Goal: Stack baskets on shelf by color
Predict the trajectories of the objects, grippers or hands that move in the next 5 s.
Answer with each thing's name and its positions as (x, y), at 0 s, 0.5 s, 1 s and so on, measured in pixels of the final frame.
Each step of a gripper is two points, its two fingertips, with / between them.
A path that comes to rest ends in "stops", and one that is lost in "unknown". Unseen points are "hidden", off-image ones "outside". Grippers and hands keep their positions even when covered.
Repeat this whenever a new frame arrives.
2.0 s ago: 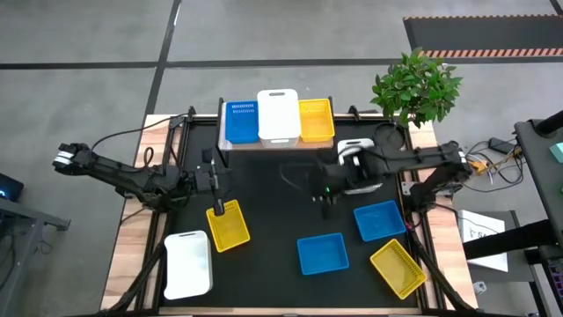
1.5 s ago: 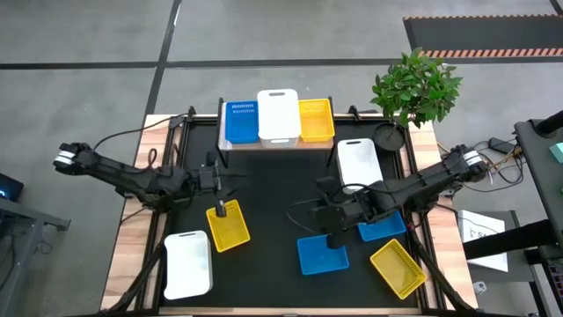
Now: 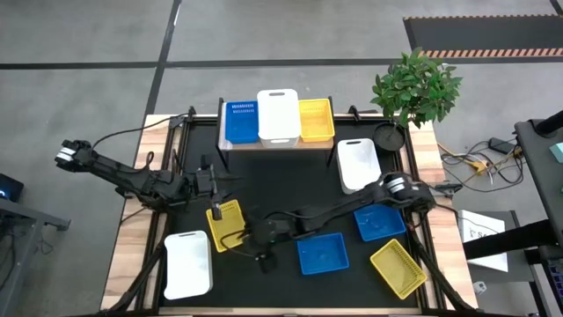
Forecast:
yellow basket: (228, 225) (226, 225) (225, 224) (233, 221) (249, 216) (275, 193) (301, 143) (315, 116) stops
right gripper: (244, 232)/(248, 247) (236, 232)/(245, 236) (238, 226)/(242, 228) (246, 222)/(250, 224) (261, 214)/(265, 216) (288, 192)/(291, 194) (316, 149)/(319, 150) (329, 123)/(333, 124) (328, 119)/(332, 120) (326, 122)/(332, 123) (322, 127)/(333, 130)

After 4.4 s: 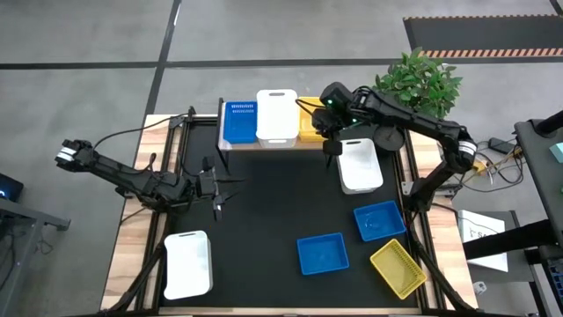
white basket: (188, 264) (188, 264) (188, 264) (188, 264) (188, 264) (188, 264) (188, 264) (188, 264) (188, 265) (191, 266) (208, 263)
left gripper: (245, 180)/(239, 192) (245, 180)/(239, 192) (245, 180)/(239, 192) (246, 181)/(240, 193) (249, 202)/(243, 214) (250, 230)/(244, 241) (220, 261)/(216, 273) (189, 284)/(186, 297) (187, 289)/(187, 298) (190, 293)/(190, 296) (206, 288)/(206, 292)
right gripper: (326, 122)/(331, 123) (324, 122)/(335, 123) (316, 147)/(322, 157) (307, 173)/(310, 189) (301, 196)/(303, 211) (304, 212)/(304, 224) (310, 210)/(310, 222) (311, 210)/(310, 222) (311, 211)/(310, 223) (313, 213)/(313, 225) (321, 218)/(321, 228)

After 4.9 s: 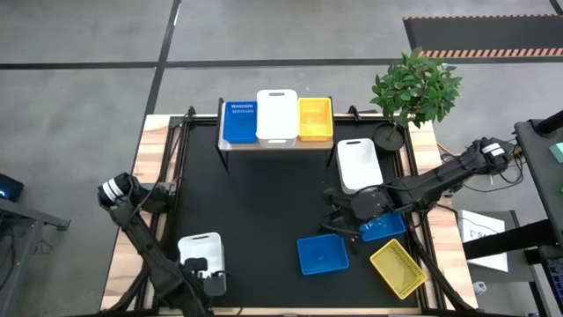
white basket: (202, 265) (231, 253) (260, 241) (276, 205) (275, 133) (274, 93) (274, 100) (274, 106) (275, 110) (276, 113) (277, 116)
left gripper: (202, 291)/(202, 294) (221, 279)/(220, 283) (240, 268)/(238, 272) (255, 232)/(253, 236) (267, 160)/(266, 164) (274, 118)/(274, 123) (274, 124)/(274, 128) (274, 129)/(274, 133) (275, 131)/(275, 137) (275, 133)/(275, 141) (275, 134)/(275, 145)
right gripper: (319, 218)/(319, 229) (325, 216)/(326, 224) (332, 214)/(332, 219) (336, 211)/(337, 215) (338, 209)/(339, 212) stops

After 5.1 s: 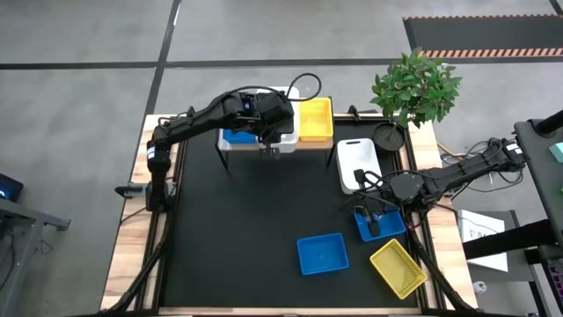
left gripper: (275, 135)/(275, 145) (280, 163)/(280, 174) (283, 169)/(287, 179) (281, 150)/(290, 157) (275, 156)/(282, 161) (266, 185)/(269, 189) (258, 206)/(257, 209) (250, 196)/(249, 199) stops
right gripper: (340, 206)/(340, 210) (339, 207)/(340, 210) (338, 207)/(339, 210) (337, 207)/(338, 210) (335, 206)/(338, 211) (330, 204)/(338, 214) (324, 199)/(335, 215) (326, 184)/(332, 205) (352, 181)/(354, 196) (357, 184)/(359, 192) (353, 188)/(354, 192)

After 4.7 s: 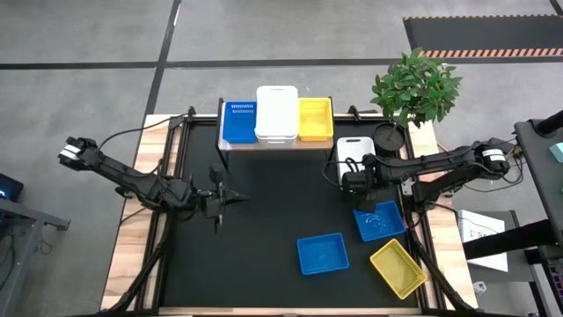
white basket: (357, 164) (352, 169) (348, 173) (344, 177) (342, 180) (315, 196) (288, 163) (276, 108) (279, 95) (277, 98) (277, 102)
left gripper: (250, 197)/(249, 200) (250, 198)/(249, 200) (250, 198)/(250, 200) (251, 198)/(250, 200) (251, 198)/(250, 201) (242, 187)/(242, 190) (235, 181)/(234, 184) (232, 180)/(231, 183) stops
right gripper: (358, 186)/(359, 190) (350, 190)/(350, 194) (342, 193)/(341, 198) (335, 197)/(334, 201) (332, 200)/(331, 205) (322, 220)/(323, 224) (302, 190)/(303, 195) (279, 138)/(280, 142) (276, 123)/(277, 128) (276, 125)/(277, 129) (280, 127)/(281, 134)

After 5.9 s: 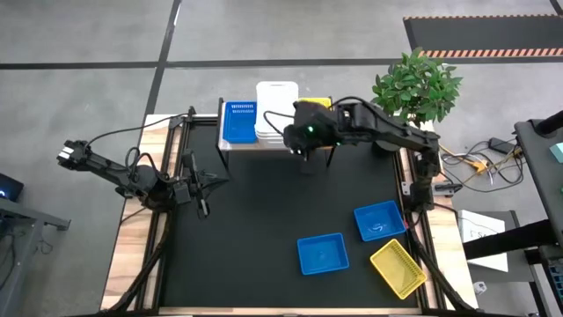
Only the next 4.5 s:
left gripper: (230, 179)/(229, 181) (232, 179)/(231, 182) (237, 182)/(236, 185) (253, 195)/(252, 197) (270, 218)/(268, 222) (286, 236)/(281, 246) (296, 242)/(288, 254) (301, 245)/(294, 255) (307, 249)/(300, 255) (307, 249)/(303, 254)
right gripper: (289, 131)/(291, 145) (292, 189)/(295, 204) (291, 216)/(296, 231) (297, 224)/(301, 233) (318, 212)/(321, 217) (342, 196)/(344, 199) (349, 191)/(351, 195) stops

